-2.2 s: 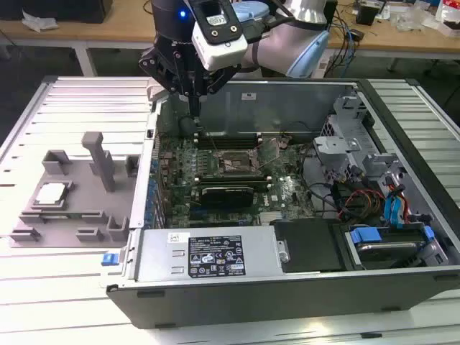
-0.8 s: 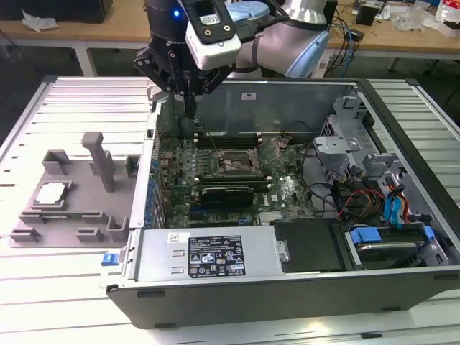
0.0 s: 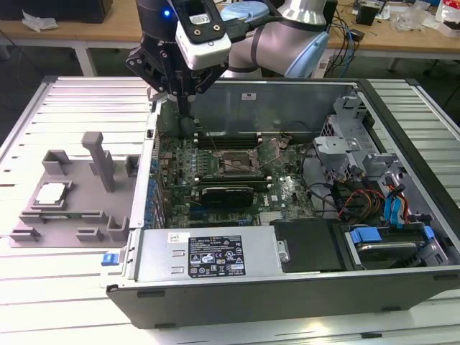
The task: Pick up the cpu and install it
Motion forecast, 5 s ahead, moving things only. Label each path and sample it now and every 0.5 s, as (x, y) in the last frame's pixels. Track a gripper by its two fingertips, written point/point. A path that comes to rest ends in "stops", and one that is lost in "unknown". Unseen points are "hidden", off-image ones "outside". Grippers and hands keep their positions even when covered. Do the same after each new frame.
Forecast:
gripper: (186, 117)/(186, 117) (177, 118)/(176, 118) (169, 118)/(169, 118) (159, 117)/(159, 117) (152, 117)/(151, 117) (144, 116)/(144, 116) (136, 115)/(135, 115) (128, 114)/(128, 114) (123, 114)/(122, 114) (117, 114)/(117, 114) (112, 113)/(112, 113)

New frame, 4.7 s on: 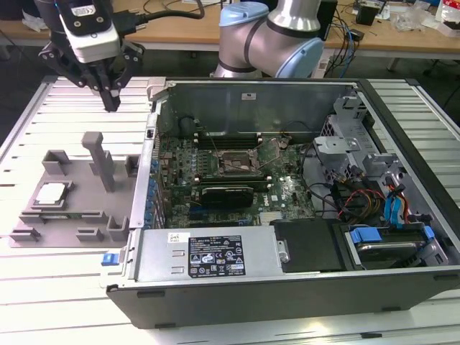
gripper: (116, 114)/(116, 114) (109, 113)/(109, 113) (103, 113)/(103, 113) (97, 113)/(97, 113) (89, 112)/(89, 112) (82, 112)/(82, 112) (76, 112)/(75, 112) (68, 111)/(68, 111) (60, 111)/(59, 111) (52, 111)/(52, 111) (42, 114)/(42, 114)

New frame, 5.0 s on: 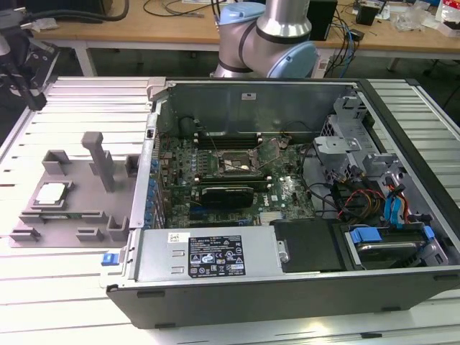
gripper: (42, 114)/(42, 114) (33, 119)/(33, 119) (30, 124)/(30, 124) (30, 131)/(29, 131) (32, 140)/(32, 140) (34, 144)/(34, 144) (35, 144)/(34, 144) (35, 144)/(34, 144) (36, 147)/(36, 147) (39, 151)/(39, 151) (40, 153)/(40, 153)

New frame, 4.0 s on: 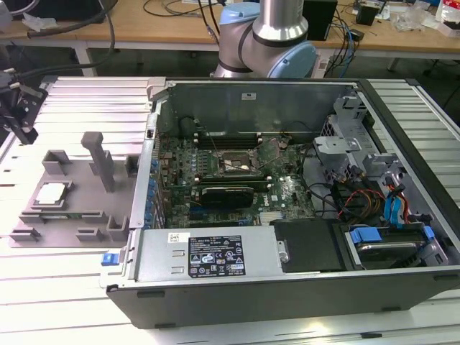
gripper: (36, 147)/(36, 147) (39, 151)/(39, 151) (40, 153)/(40, 153) (42, 154)/(41, 154) (43, 156)/(43, 156) (44, 158)/(44, 158) (46, 161)/(46, 161) (50, 166)/(49, 166) (50, 172)/(50, 172) (50, 176)/(50, 176) (50, 180)/(50, 180)

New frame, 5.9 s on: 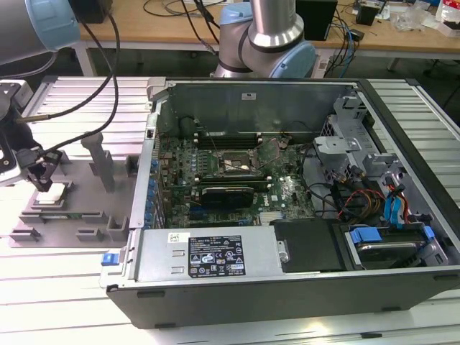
gripper: (51, 191)/(51, 191) (51, 191)/(51, 191) (57, 191)/(46, 191) (64, 191)/(37, 191) (66, 193)/(39, 193) (68, 196)/(42, 196) stops

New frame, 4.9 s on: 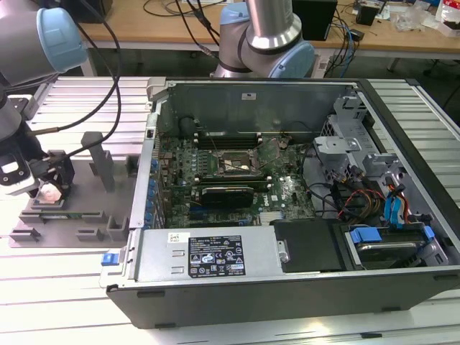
square silver CPU: (51, 193) (51, 193) (51, 193) (50, 193) (49, 193) (49, 193) (48, 192) (44, 186) (40, 180) (37, 176) (34, 171)
gripper: (71, 196)/(42, 197) (71, 196)/(42, 197) (71, 196)/(41, 197) (70, 196)/(42, 197) (69, 196)/(44, 197) (68, 196)/(45, 197) (67, 195)/(44, 196) (64, 190)/(40, 192) (61, 185)/(37, 186) (58, 180)/(33, 181) (55, 174)/(29, 176)

